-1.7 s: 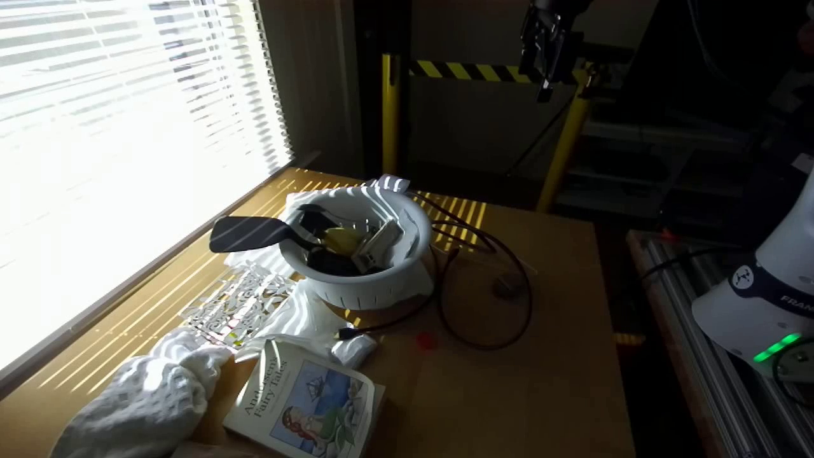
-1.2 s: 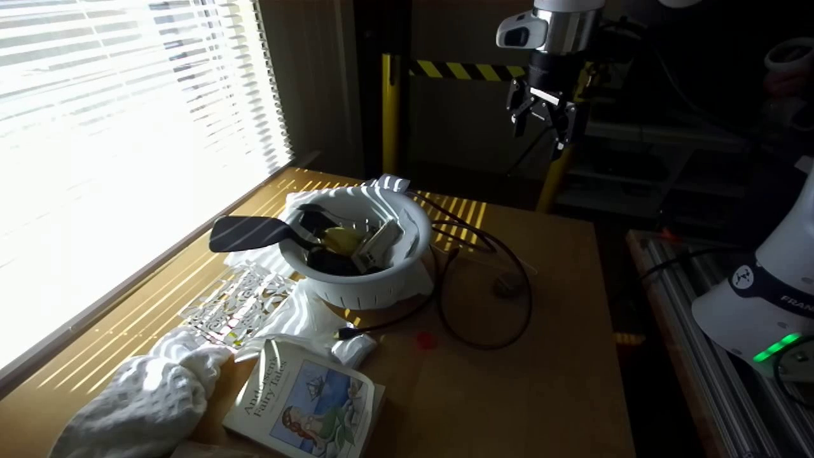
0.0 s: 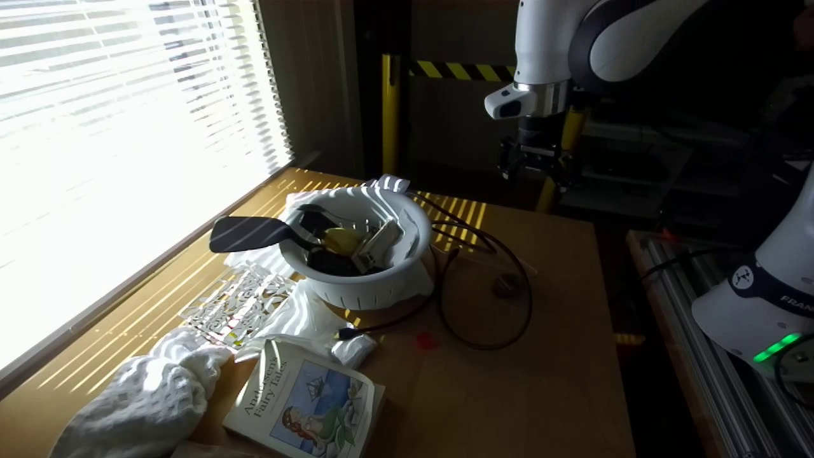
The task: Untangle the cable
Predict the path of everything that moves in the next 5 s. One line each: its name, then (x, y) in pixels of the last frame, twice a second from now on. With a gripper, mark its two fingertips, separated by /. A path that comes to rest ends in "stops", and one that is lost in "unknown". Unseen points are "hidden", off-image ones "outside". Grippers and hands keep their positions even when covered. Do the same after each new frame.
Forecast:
black cable: (458, 280) (458, 280) (458, 280) (458, 280) (458, 279) (458, 279) (457, 277) (445, 267) (435, 251) (435, 240) (439, 241)
gripper: (512, 187)/(554, 199) (499, 210)/(540, 215) (484, 213)/(524, 219) (457, 221)/(495, 232) (453, 232)/(489, 243) (447, 245)/(475, 256) (442, 256)/(456, 261) (449, 252)/(454, 254) (463, 188)/(468, 190) (452, 149)/(457, 152) (439, 161)/(445, 164)

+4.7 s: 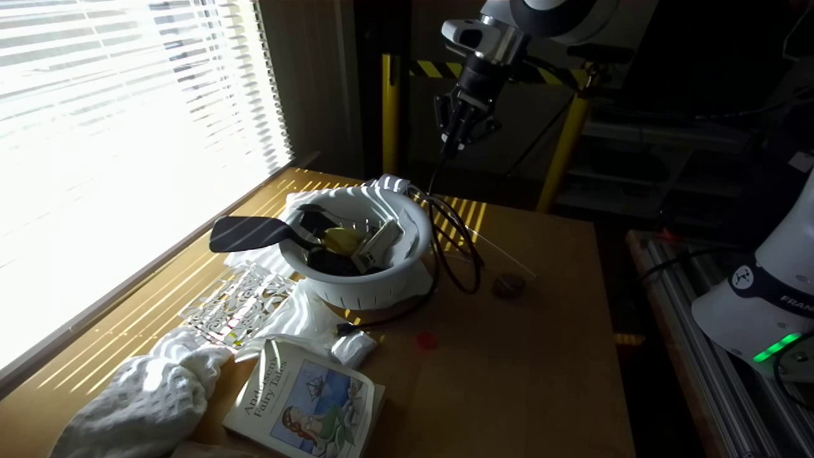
black cable: (435, 239) (441, 241) (425, 234) (443, 229) (450, 228) (457, 225) (459, 236) (450, 227) (440, 226) (437, 195) (434, 164)
gripper: (445, 155)/(450, 158) (436, 170)/(440, 173) (438, 183)/(443, 186) (489, 158)/(494, 160) (526, 113)/(530, 116) (541, 123)/(545, 125) (530, 147)/(535, 150) (501, 146)/(505, 150) (472, 121)/(476, 126) (474, 3)/(478, 11) outside

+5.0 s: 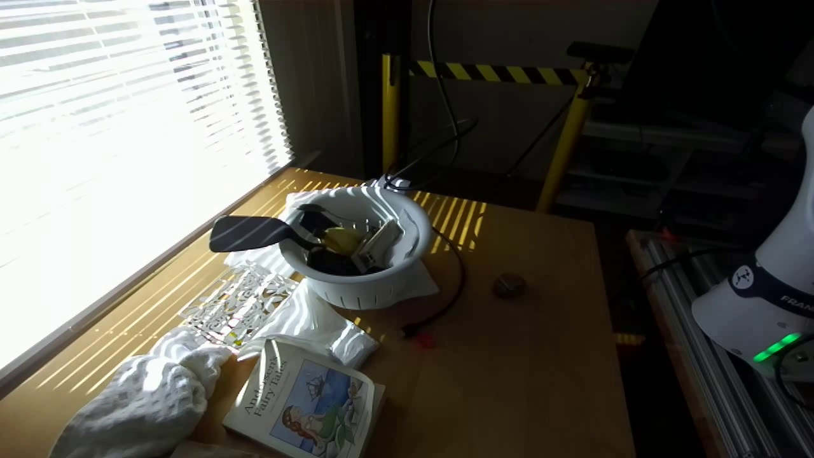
black cable: (434, 164) (420, 171) (416, 188) (426, 218) (437, 246) (439, 249) (439, 249) (441, 243) (444, 230) (455, 212) (477, 181)
gripper: outside outside outside/(489, 5) (486, 99)/(491, 110) (480, 172)/(502, 196) (469, 177)/(495, 208) (446, 191)/(467, 217) (433, 224)/(442, 234) (456, 186)/(458, 188) (482, 138)/(483, 139) (520, 75)/(521, 77)

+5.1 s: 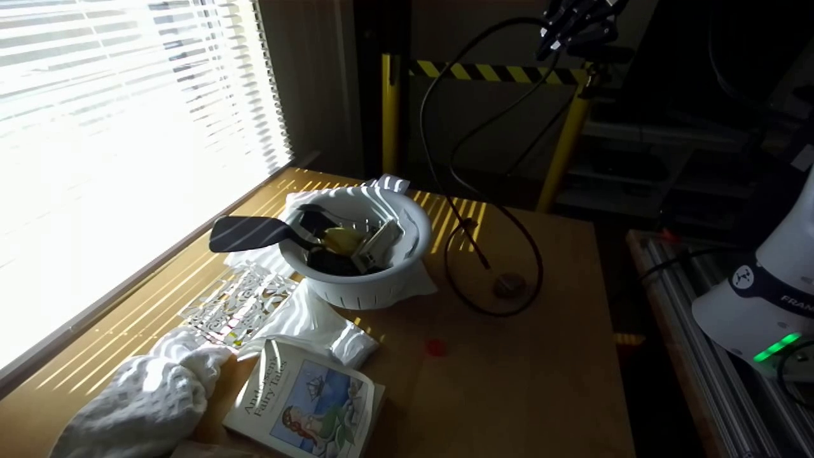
black cable: (483, 172) (514, 163) (511, 209) (509, 241) (510, 248) (512, 250) (515, 257) (515, 258) (515, 258) (514, 258) (506, 258)
gripper: (534, 54)/(536, 56) (578, 32)/(579, 34) (544, 135)/(545, 136) (539, 217)/(542, 219) (519, 212)/(542, 224) (527, 183)/(567, 194) (518, 169)/(556, 179) (464, 190)/(498, 205) (446, 224)/(474, 240) (457, 228)/(475, 238) (464, 234)/(467, 236)

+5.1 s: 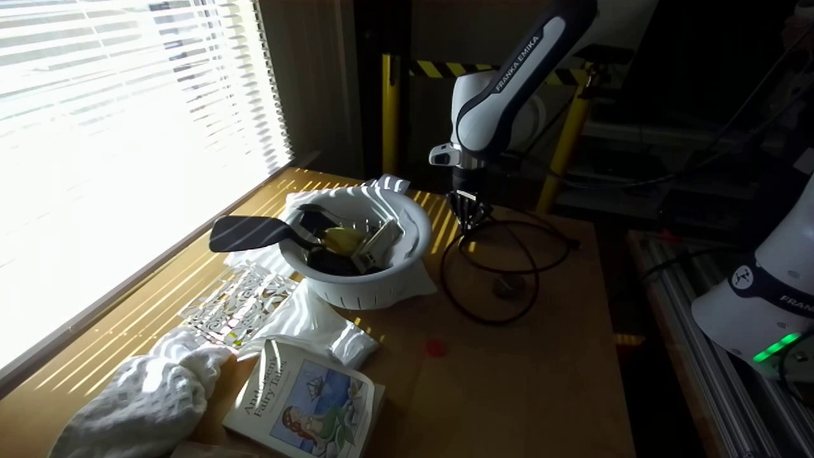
black cable: (505, 258) (506, 257) (507, 256) (524, 255) (541, 254) (557, 259) (571, 270) (577, 276) (574, 284) (571, 300) (571, 305)
gripper: (465, 234)/(468, 236) (463, 208)/(465, 209) (457, 208)/(460, 209) (470, 236)/(474, 236) (531, 266)/(535, 265) (580, 272)/(584, 270) (590, 277)/(594, 274) (594, 277)/(598, 274) (584, 282)/(588, 280) (548, 314)/(553, 313) (539, 320)/(543, 319)

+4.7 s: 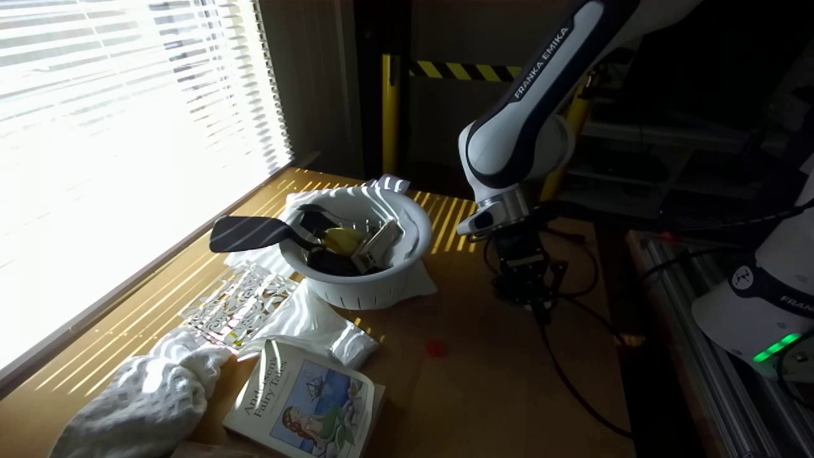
black cable: (571, 310) (571, 300) (572, 279) (567, 273) stops
gripper: (544, 322)/(548, 321) (538, 312)/(542, 312) (546, 279)/(553, 278) (548, 271)/(578, 261) (552, 247)/(595, 231) (553, 237)/(601, 229) (544, 232)/(591, 228) (541, 240)/(588, 239) (536, 251)/(581, 251) (526, 264)/(568, 263) (535, 273)/(562, 272)

